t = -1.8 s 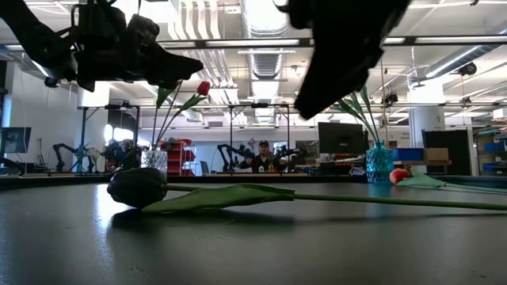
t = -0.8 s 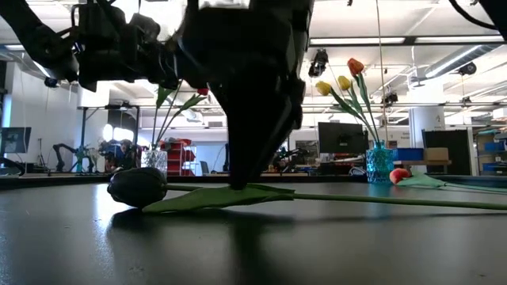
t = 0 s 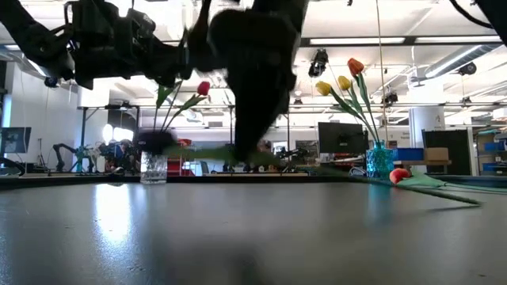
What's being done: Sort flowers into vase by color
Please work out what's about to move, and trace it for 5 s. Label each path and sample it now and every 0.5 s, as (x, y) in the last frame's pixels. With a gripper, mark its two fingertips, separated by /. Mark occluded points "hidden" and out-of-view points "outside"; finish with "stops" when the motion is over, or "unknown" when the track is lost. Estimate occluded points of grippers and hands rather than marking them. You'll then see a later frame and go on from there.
dark purple tulip: (268, 161) (223, 57) (224, 20) (224, 25) (224, 28) (222, 29) (196, 24) (166, 36) (156, 53) (159, 68) (161, 83)
left gripper: (204, 57)/(198, 60) (185, 15)/(186, 25) (185, 31)/(189, 36) (210, 19)/(214, 28) (226, 12)/(230, 19) (228, 23)/(229, 26) (202, 32)/(202, 34) (171, 44)/(171, 45) (161, 55)/(161, 56) (164, 64)/(164, 66) (166, 75)/(166, 76)
right gripper: (242, 161)/(239, 158) (218, 56)/(219, 55) (219, 9)/(219, 11) (218, 5)/(219, 7) (217, 2)/(219, 4) (225, 6)/(230, 11) (250, 4)/(253, 8) (264, 8)/(265, 11) stops

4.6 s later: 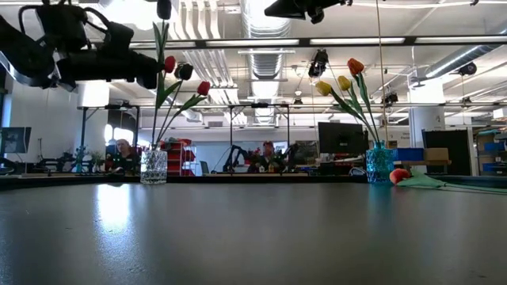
dark purple tulip: (159, 72) (161, 85) (155, 98) (153, 101) (153, 103) (154, 104) (156, 105) (158, 105) (157, 106) stops
left gripper: (164, 66)/(164, 68) (166, 77)/(166, 78) (162, 89)/(162, 91) (161, 90)/(161, 92) (158, 95)/(160, 96) (154, 105)/(160, 106) (150, 94)/(161, 96) (152, 91)/(162, 93) (154, 94)/(160, 96) (155, 96)/(157, 97) (152, 91)/(154, 91)
right gripper: (265, 12)/(266, 14) (264, 11)/(265, 13) (265, 7)/(266, 9) (265, 8)/(266, 10) (265, 9)/(266, 11) (265, 9)/(266, 11) (265, 10)/(266, 12) (265, 11)/(266, 13) (265, 11)/(266, 13) (268, 14)/(269, 16) (283, 27)/(282, 27)

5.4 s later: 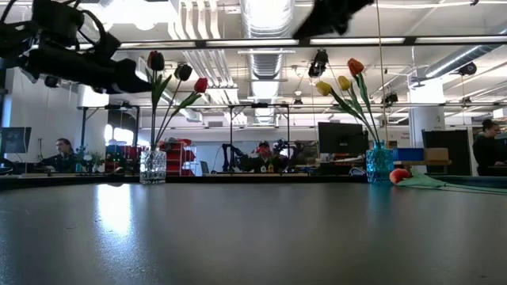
orange tulip: (440, 183) (440, 183) (440, 183) (440, 183) (419, 157) (405, 95) (385, 52) (373, 55) (370, 71) (368, 86) (368, 103)
left gripper: (150, 87)/(152, 86) (153, 82)/(151, 82) (152, 78)/(149, 80) (153, 82)/(150, 83) (156, 82)/(152, 83) stops
right gripper: (295, 38)/(292, 36) (426, 120)/(419, 118) (446, 165)/(434, 162) (426, 182)/(422, 180) (400, 155)/(397, 154) (388, 78)/(385, 77) (374, 29)/(372, 29) (363, 35)/(362, 36) (361, 52)/(359, 53) (358, 67)/(356, 68) (356, 78)/(354, 78)

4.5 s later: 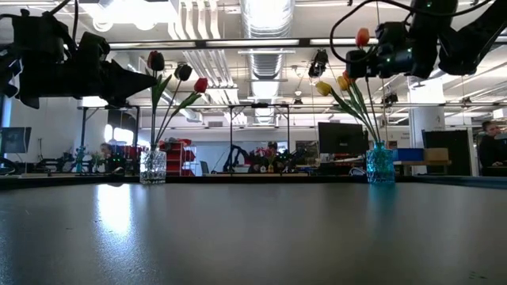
orange tulip: (368, 86) (368, 103) (366, 109) (361, 110) stops
left gripper: (158, 81)/(154, 82) (158, 81)/(154, 82) (158, 81)/(154, 82) (158, 82)/(154, 83) (158, 85)/(154, 85) (153, 92)/(149, 93) (139, 85)/(137, 86) (140, 89)/(138, 91) (141, 94)/(138, 95) (142, 98)/(139, 99) (142, 101)/(139, 102)
right gripper: (358, 67)/(356, 68) (356, 78)/(354, 78) (356, 84)/(352, 85) (369, 74)/(361, 67) (360, 90)/(359, 89) (378, 89)/(379, 89) (387, 87)/(389, 88) (386, 89)/(388, 90) stops

